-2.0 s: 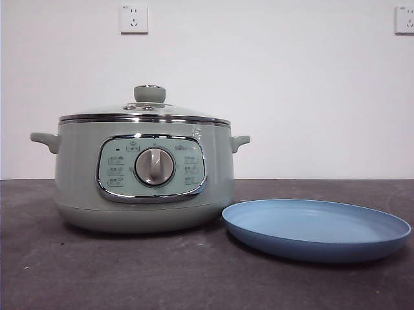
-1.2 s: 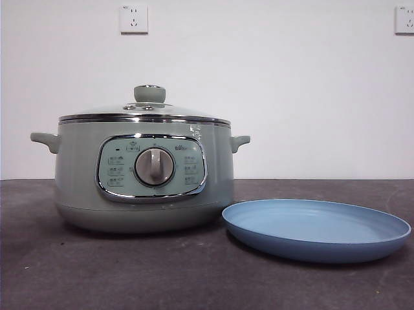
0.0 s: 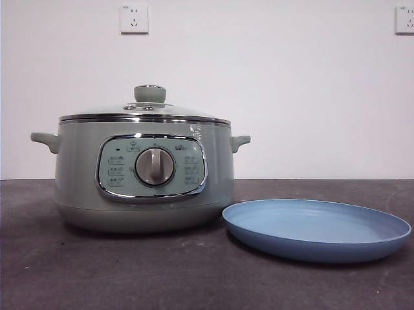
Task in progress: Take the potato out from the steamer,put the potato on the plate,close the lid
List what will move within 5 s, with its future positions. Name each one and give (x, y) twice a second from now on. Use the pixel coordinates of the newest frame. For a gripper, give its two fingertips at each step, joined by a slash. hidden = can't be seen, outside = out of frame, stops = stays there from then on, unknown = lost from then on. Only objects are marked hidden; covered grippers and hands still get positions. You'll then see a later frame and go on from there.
glass lid with knob: (145, 108) (145, 108) (145, 108) (145, 108) (145, 108) (146, 108) (145, 107) (138, 63) hidden hidden hidden
left gripper: outside outside (98, 33)/(137, 3) (128, 86)/(169, 72) (135, 100)/(179, 92) (138, 101)/(168, 98) (138, 99)/(166, 97) (126, 48)/(157, 45) outside outside outside
right gripper: outside outside outside outside outside outside outside outside (241, 0)/(261, 30) (156, 54)/(196, 86) (124, 137)/(177, 145)

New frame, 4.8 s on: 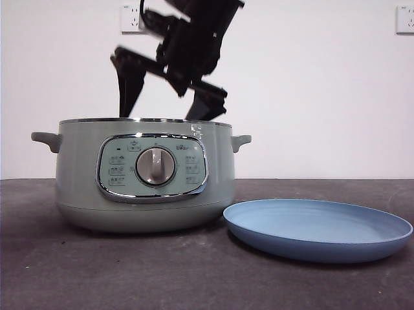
glass lid with knob: hidden hidden hidden hidden hidden hidden (75, 25) (127, 82) (146, 107) stops
orange-brown potato: hidden hidden (157, 107) (234, 20) (283, 132) (301, 194) (309, 212) stops
left gripper: outside outside outside outside outside outside outside (118, 65)/(148, 64) (137, 98)/(165, 97) (136, 100)/(164, 99) (132, 90)/(168, 84)
right gripper: (122, 124)/(175, 134) (127, 154)/(179, 159) (133, 112)/(178, 116) (209, 19)/(252, 19) (255, 131)/(304, 124) (273, 190)/(324, 186) (280, 174)/(335, 180) (304, 72)/(356, 88) (344, 0)/(382, 18) (346, 0)/(384, 20) (350, 0)/(387, 28)

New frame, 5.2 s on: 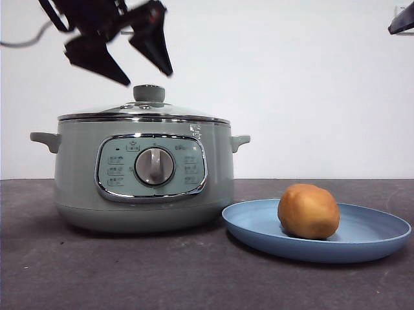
left gripper: (129, 85)/(170, 75) (97, 25)/(140, 6) outside outside outside outside outside outside outside outside outside
right gripper: (351, 0)/(389, 32) (347, 1)/(381, 49) (359, 15)/(397, 64) (370, 34)/(413, 71) stops

